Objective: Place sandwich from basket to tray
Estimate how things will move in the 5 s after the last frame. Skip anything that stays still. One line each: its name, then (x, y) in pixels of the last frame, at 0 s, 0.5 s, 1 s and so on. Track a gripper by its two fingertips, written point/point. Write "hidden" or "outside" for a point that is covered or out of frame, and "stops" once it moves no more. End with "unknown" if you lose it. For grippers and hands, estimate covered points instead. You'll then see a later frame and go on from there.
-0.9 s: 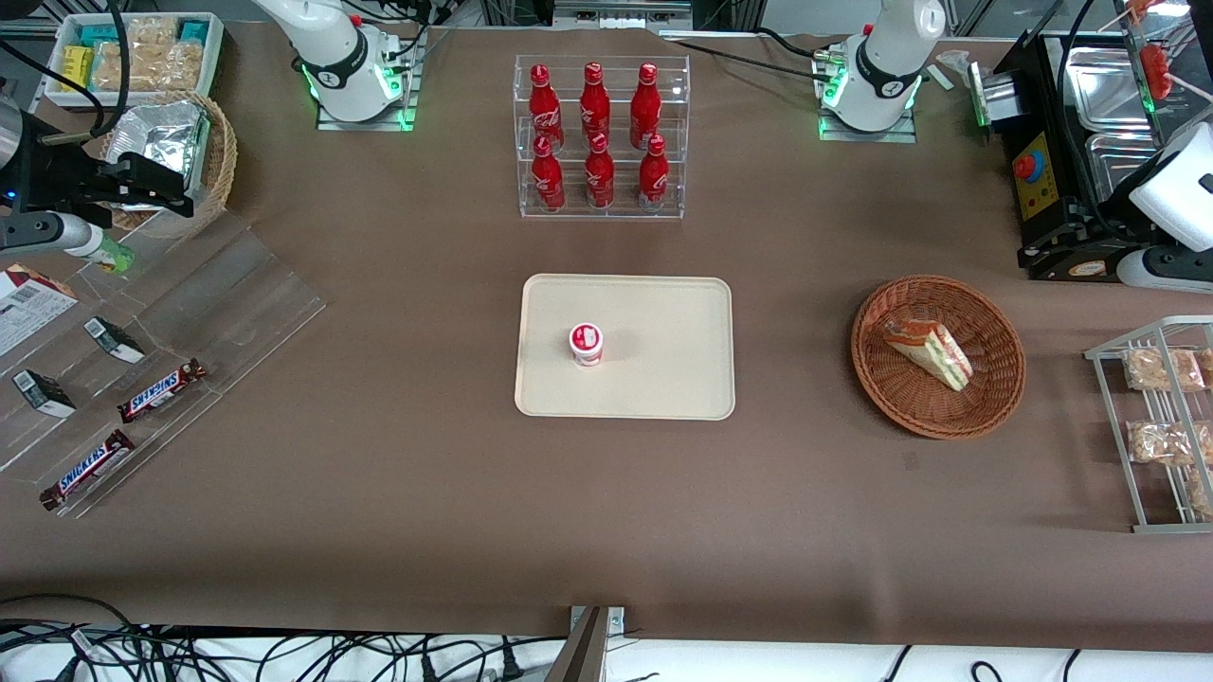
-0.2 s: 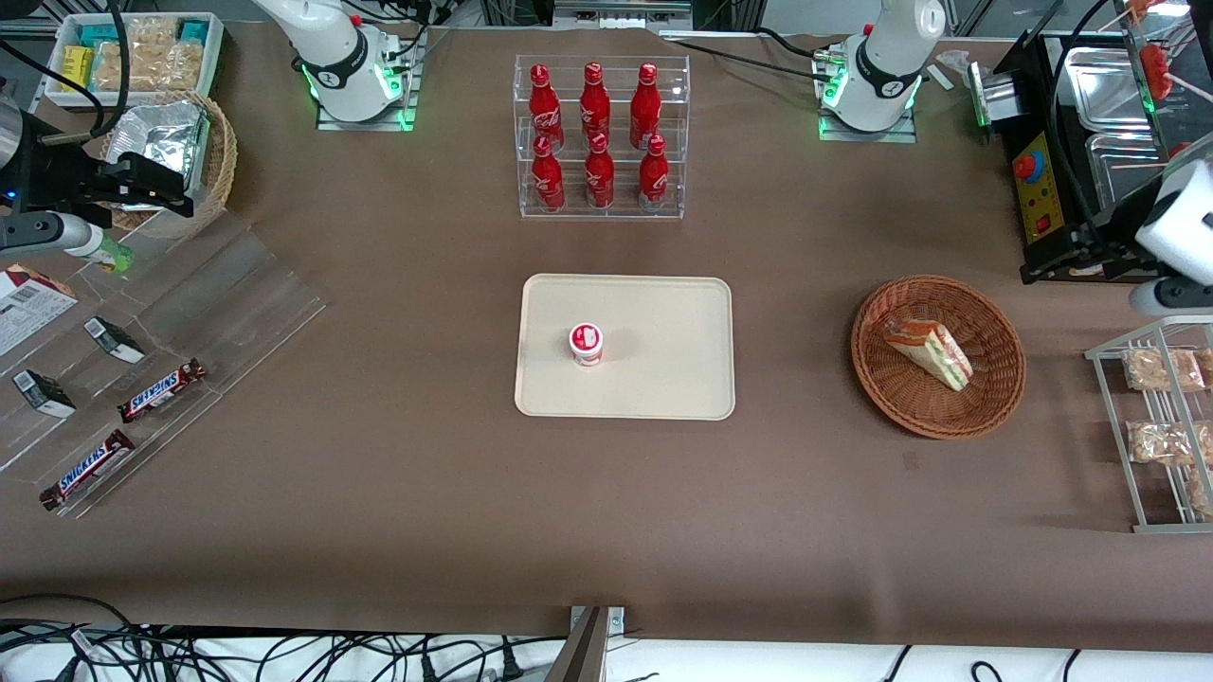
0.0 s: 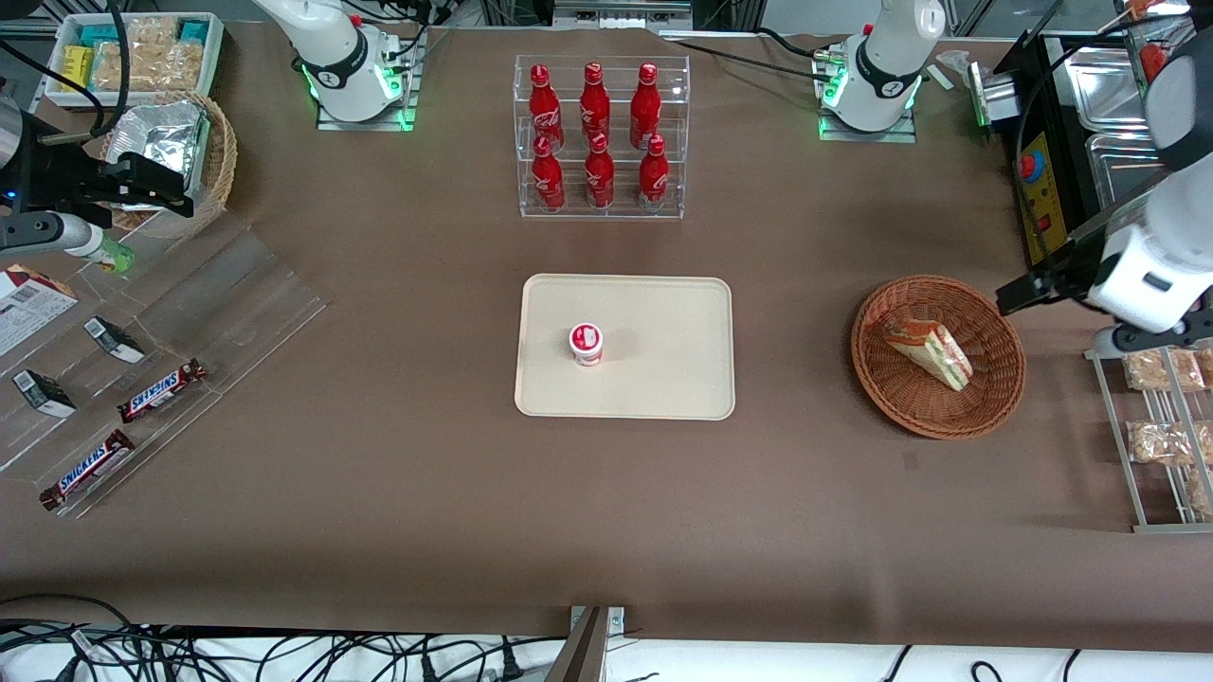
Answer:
wrapped triangular sandwich: (931, 352) (931, 352) (931, 352) (931, 352) (931, 352) (932, 352) (940, 352) (950, 348) (911, 333) (820, 318) (736, 312)
gripper: (1004, 306)/(1074, 293) (954, 346)/(1002, 314) (934, 356)/(969, 318) (925, 363)/(955, 323) (915, 365)/(942, 325) (923, 362)/(944, 330) (934, 355)/(944, 341) (952, 346)/(961, 338) (917, 332)/(929, 327) (805, 290)/(819, 289) (723, 278)/(736, 280)

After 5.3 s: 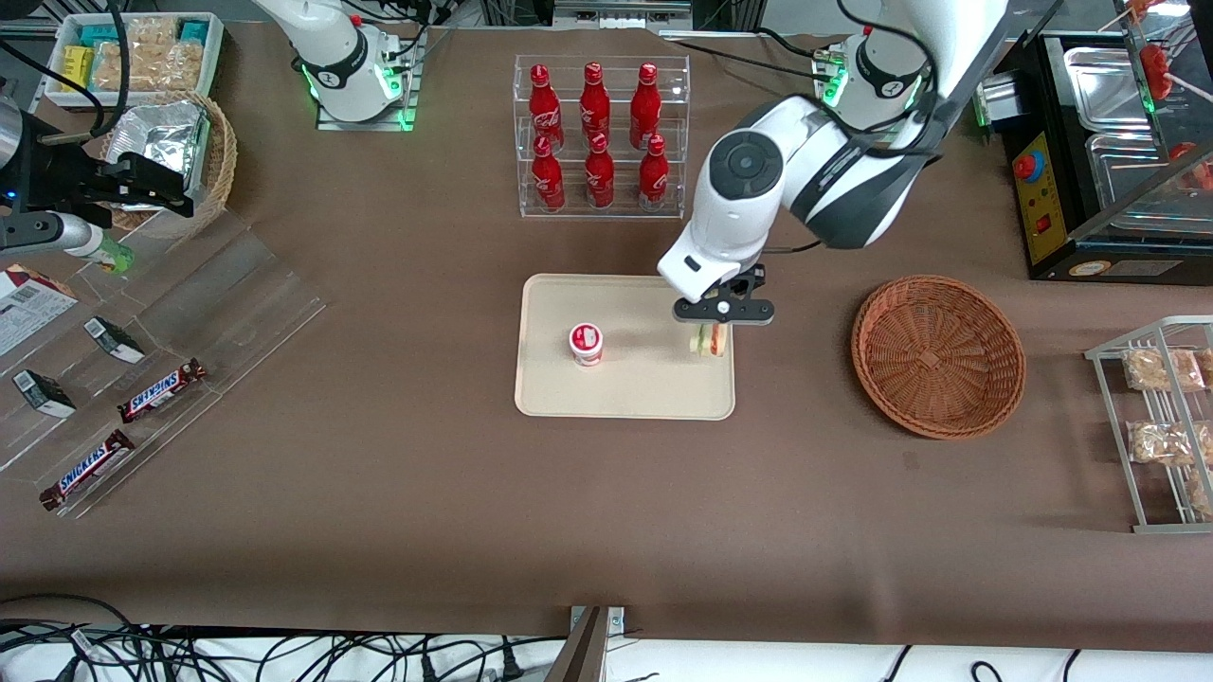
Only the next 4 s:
wrapped triangular sandwich: (711, 320) (693, 329) stops
gripper: (703, 299)/(715, 299) (686, 315)/(697, 314) (683, 319)/(694, 319) (680, 325)/(692, 324) (670, 331)/(715, 326) (736, 365)/(792, 347) (800, 365)/(858, 335) (893, 343)/(960, 319) (1009, 282)/(1086, 276)

